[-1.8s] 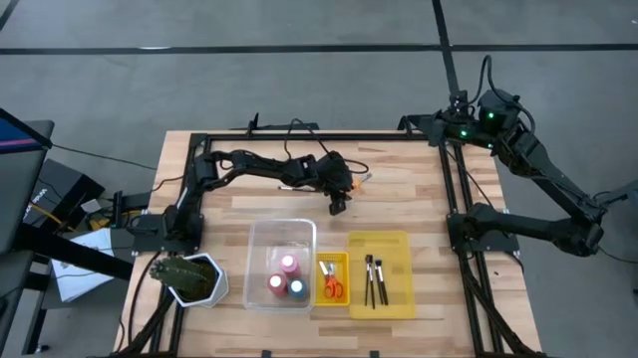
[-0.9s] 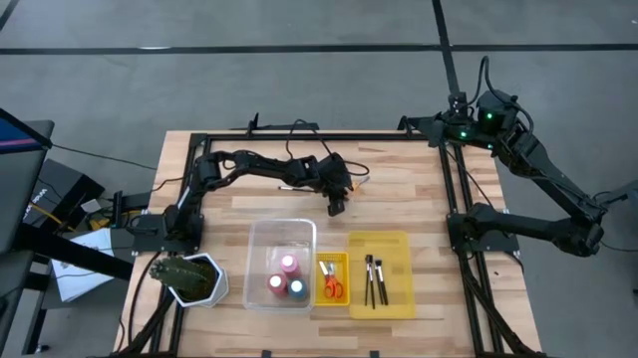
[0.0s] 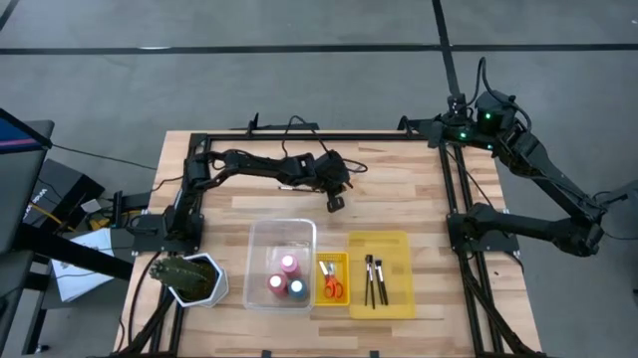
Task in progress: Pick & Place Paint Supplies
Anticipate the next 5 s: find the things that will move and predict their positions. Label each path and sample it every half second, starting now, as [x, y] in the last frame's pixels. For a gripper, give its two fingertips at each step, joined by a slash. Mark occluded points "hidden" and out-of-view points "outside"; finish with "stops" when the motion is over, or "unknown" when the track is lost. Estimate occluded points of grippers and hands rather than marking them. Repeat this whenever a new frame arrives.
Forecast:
light orange scissors: [347, 179] [354, 155] [355, 127] [354, 118] [355, 118] [354, 118] [354, 119] [355, 120] [357, 120] [364, 135] [375, 167]
robot's left gripper: [343, 191]/[343, 191] [348, 171]/[348, 171] [355, 144]/[355, 144] [354, 135]/[354, 135] [356, 134]/[356, 134] [357, 139]/[357, 139] [355, 137]/[355, 137] [355, 138]/[355, 138] [353, 131]/[355, 135] [329, 114]/[332, 119] [294, 95]/[297, 98]
robot's right gripper: [407, 122]/[407, 122] [407, 128]/[408, 128] [397, 127]/[400, 127] [368, 123]/[373, 123] [357, 121]/[362, 121] [348, 119]/[353, 119] [350, 122]/[353, 123] [352, 123]/[352, 123] [354, 122]/[354, 122] [361, 136]/[362, 136] [372, 170]/[373, 170]

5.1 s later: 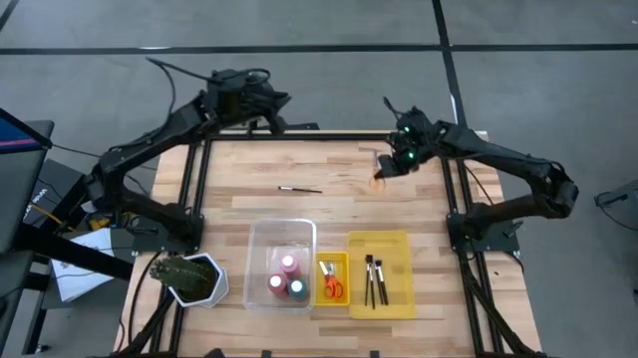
light orange scissors: [377, 174] [371, 204] [366, 234] [360, 264] [334, 279] [326, 288] [326, 285] stops
robot's left gripper: [289, 95]/[291, 97] [270, 124]/[271, 124] [279, 178]/[279, 178] [281, 192]/[281, 192] [278, 192]/[278, 192] [271, 194]/[271, 194] stops
robot's right gripper: [375, 177]/[375, 176] [378, 201]/[379, 201] [373, 240]/[374, 240] [360, 267]/[361, 267] [334, 281]/[335, 281] [326, 290]/[327, 290] [326, 286]/[327, 286] [324, 280]/[326, 280] [328, 277]/[329, 278] [327, 279]/[328, 279] [327, 284]/[328, 284]

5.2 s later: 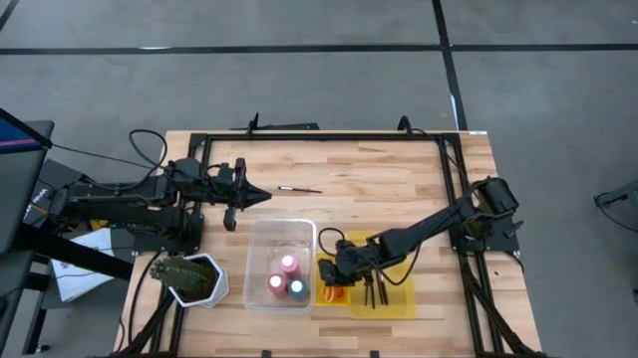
robot's right gripper: [327, 285]/[328, 285] [331, 284]/[332, 285] [330, 281]/[331, 282] [328, 284]/[329, 284] [327, 284]/[328, 284] [326, 283]/[329, 283] [325, 282]/[328, 282] [325, 281]/[330, 281] [323, 276]/[329, 276] [325, 271]/[331, 271] [338, 252]/[344, 250]

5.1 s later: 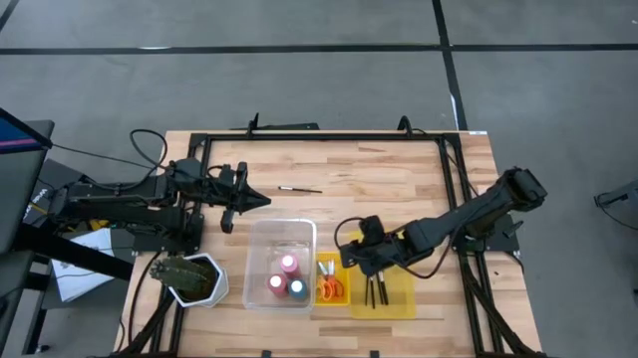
robot's left gripper: [271, 202]/[271, 202] [272, 183]/[272, 184] [269, 154]/[272, 160] [278, 146]/[283, 154] [280, 173]/[280, 182] [284, 180]/[283, 188] [280, 186]/[278, 193] [280, 186]/[278, 194] [279, 184]/[277, 191] [281, 189]/[279, 195] [279, 191]/[278, 192]
robot's right gripper: [344, 248]/[350, 246] [363, 227]/[369, 225] [372, 202]/[377, 198] [372, 176]/[378, 175] [368, 170]/[374, 168] stops

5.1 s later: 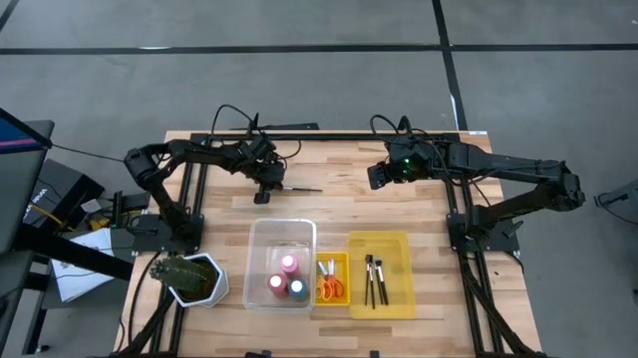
thin black paintbrush: [300, 189] [297, 188] [302, 192] [307, 194] [321, 181] [334, 168] [340, 166] [340, 166] [340, 166] [343, 165] [343, 159]
robot's left gripper: [278, 191]/[278, 192] [277, 187]/[277, 187] [279, 189]/[279, 189] [287, 193]/[287, 193] [303, 178]/[303, 178] [310, 164]/[310, 164] [317, 164]/[317, 164] stops
robot's right gripper: [369, 171]/[374, 169] [369, 172]/[374, 170] [369, 172]/[374, 170] [369, 172]/[374, 170] [362, 172]/[366, 168] [360, 165]/[362, 159] [352, 162]/[354, 154] [340, 167]/[341, 156] [340, 171]/[341, 160] [342, 169]/[344, 159] [344, 168]/[345, 164]

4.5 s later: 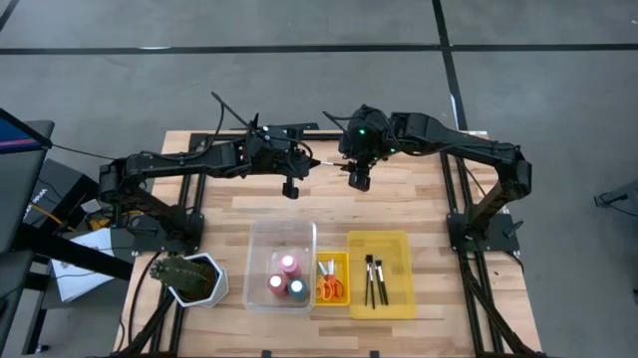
thin black paintbrush: [343, 165] [343, 159] [343, 154] [346, 149] [362, 147] [367, 145] [369, 143] [374, 149] [380, 158] [385, 188] [376, 239]
robot's left gripper: [319, 162]/[319, 162] [319, 162]/[319, 162] [318, 158]/[318, 158] [297, 126]/[298, 130] [274, 118]/[275, 121] [270, 131]/[270, 134] [264, 162]/[264, 162] [254, 189]/[254, 189] [247, 197]/[247, 197] [251, 201]/[251, 201] [255, 204]/[255, 204]
robot's right gripper: [342, 169]/[344, 159] [344, 168]/[345, 164] [345, 165]/[345, 164] [349, 155]/[350, 154] [359, 156]/[360, 156] [371, 134]/[372, 134] [369, 144]/[370, 144] [370, 153]/[370, 153] [378, 164]/[379, 164] [378, 193]/[379, 193] [375, 231]/[376, 231]

